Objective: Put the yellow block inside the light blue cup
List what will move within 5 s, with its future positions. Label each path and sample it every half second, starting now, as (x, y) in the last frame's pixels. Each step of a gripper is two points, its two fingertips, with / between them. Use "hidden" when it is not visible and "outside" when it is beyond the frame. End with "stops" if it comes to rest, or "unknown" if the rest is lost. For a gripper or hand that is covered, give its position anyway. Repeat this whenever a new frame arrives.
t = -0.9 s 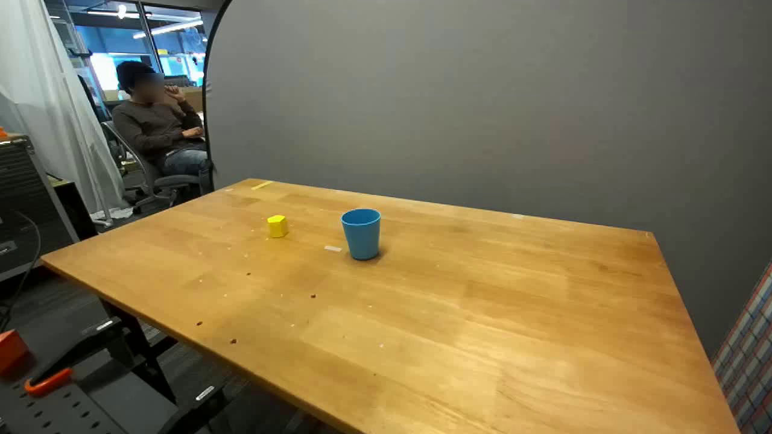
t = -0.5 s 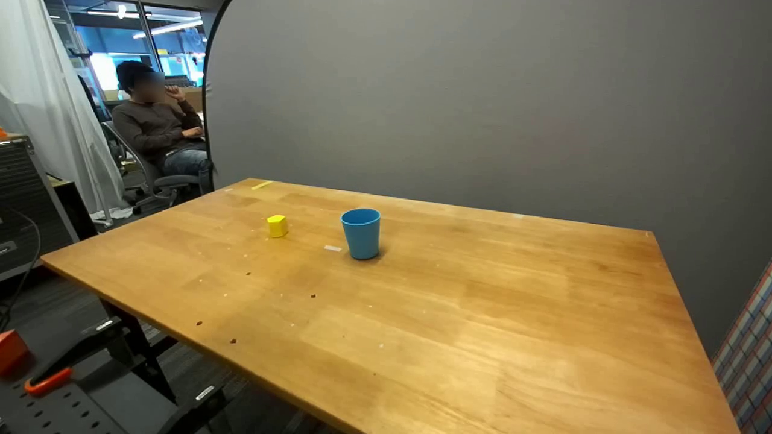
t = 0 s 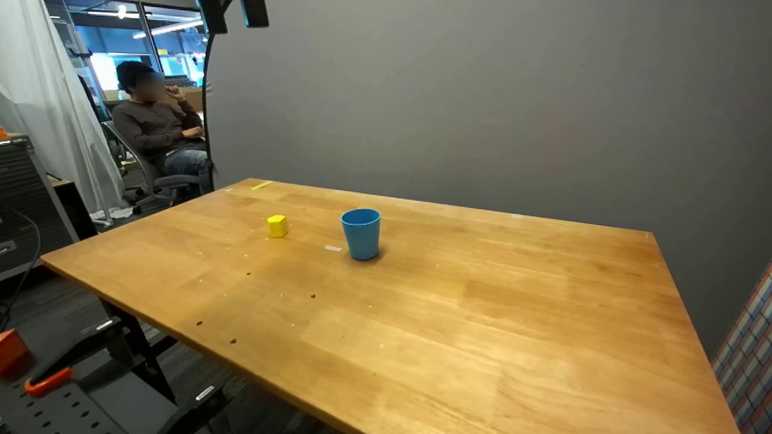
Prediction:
yellow block: (277, 227) (277, 227) (277, 227) (277, 227) (277, 227) (277, 227) (285, 218) (314, 183) (359, 169) (361, 199) hidden
gripper: (258, 25)/(220, 33) (254, 136)/(217, 132) (265, 190)/(230, 184) (275, 208)/(242, 202) (280, 224)/(247, 219) (289, 227)/(259, 224) (289, 233)/(274, 232) (322, 190)/(308, 191) (369, 173)/(359, 173) (371, 206)/(363, 204) (366, 198)/(350, 196)

